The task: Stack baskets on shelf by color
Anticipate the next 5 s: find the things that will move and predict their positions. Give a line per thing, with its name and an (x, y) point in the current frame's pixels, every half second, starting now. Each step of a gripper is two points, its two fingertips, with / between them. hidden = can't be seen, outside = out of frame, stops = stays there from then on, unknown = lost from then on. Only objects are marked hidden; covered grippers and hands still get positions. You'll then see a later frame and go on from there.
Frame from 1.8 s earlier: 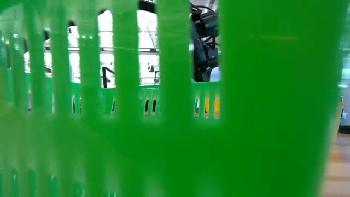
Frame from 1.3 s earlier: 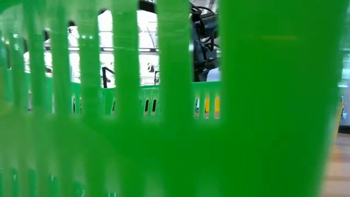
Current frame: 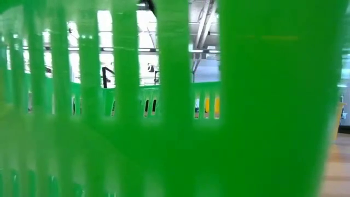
yellow plastic basket: (311, 123) (311, 123) (311, 123) (311, 123) (311, 123) (311, 123) (306, 119) (252, 80) (223, 47) (233, 32) (243, 17)
right gripper: outside outside outside outside outside (323, 113)/(328, 113) (320, 110)/(323, 110) (254, 72)/(257, 72) (220, 39)/(223, 39) (234, 24)/(237, 24) (248, 9)/(251, 9)

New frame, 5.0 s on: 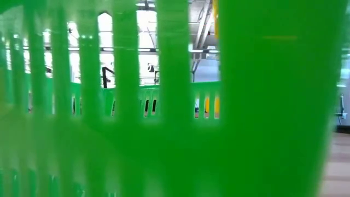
yellow plastic basket: (243, 16) (215, 40) (218, 70) (223, 77) (226, 77) (225, 77) (224, 76) (222, 77) (221, 79) (220, 82) (221, 89)
right gripper: (249, 8)/(252, 8) (227, 35)/(230, 35) (230, 63)/(233, 63) (234, 71)/(237, 71) (237, 72)/(240, 72) (236, 71)/(239, 71) (235, 70)/(238, 70) (234, 70)/(236, 70) (233, 71)/(236, 71) (232, 75)/(234, 75) (229, 83)/(233, 83)

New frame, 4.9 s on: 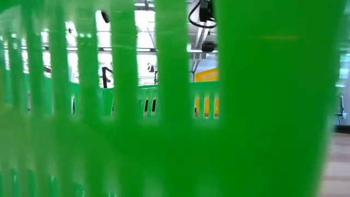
yellow plastic basket: (220, 88) (221, 92) (221, 95) (219, 96) (219, 95) (218, 95) (218, 94) (217, 95) (216, 96) stops
right gripper: (229, 82)/(232, 82) (229, 85)/(235, 85) (224, 83)/(234, 83) (214, 76)/(229, 76) (215, 82)/(229, 82) (215, 88)/(228, 88) (216, 92)/(227, 92) (217, 89)/(225, 89) (217, 86)/(223, 86) (220, 85)/(225, 85) (222, 86)/(227, 86)

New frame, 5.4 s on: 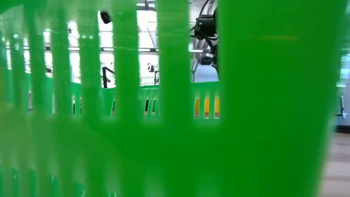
yellow plastic basket: hidden hidden hidden hidden hidden hidden hidden hidden (4, 99) (4, 99) (32, 91)
right gripper: (223, 88)/(227, 88) (206, 53)/(211, 50) outside outside outside outside outside outside outside outside outside

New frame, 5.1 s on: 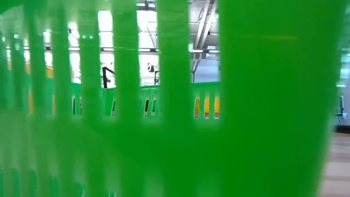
yellow plastic basket: (39, 89) (109, 35) (159, 11) (182, 32) (205, 54) (214, 70) (216, 68) (217, 73) (216, 80) (215, 82) (215, 86)
left gripper: (13, 78)/(16, 78) outside outside outside outside (193, 72)/(195, 72) (196, 71)/(198, 70) (197, 75)/(199, 75) (193, 81)/(195, 81) (192, 84)/(194, 83) (190, 85)/(196, 83)

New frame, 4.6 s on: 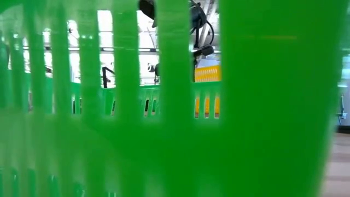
yellow plastic basket: (215, 83) (215, 86) (220, 92) (221, 93) stops
left gripper: (192, 84)/(195, 83) (189, 85)/(196, 83) (203, 78)/(211, 75) outside outside outside outside outside outside outside outside
right gripper: outside outside outside outside outside outside outside (216, 62)/(232, 63) (217, 66)/(232, 67) (217, 71)/(232, 71) (218, 72)/(233, 72)

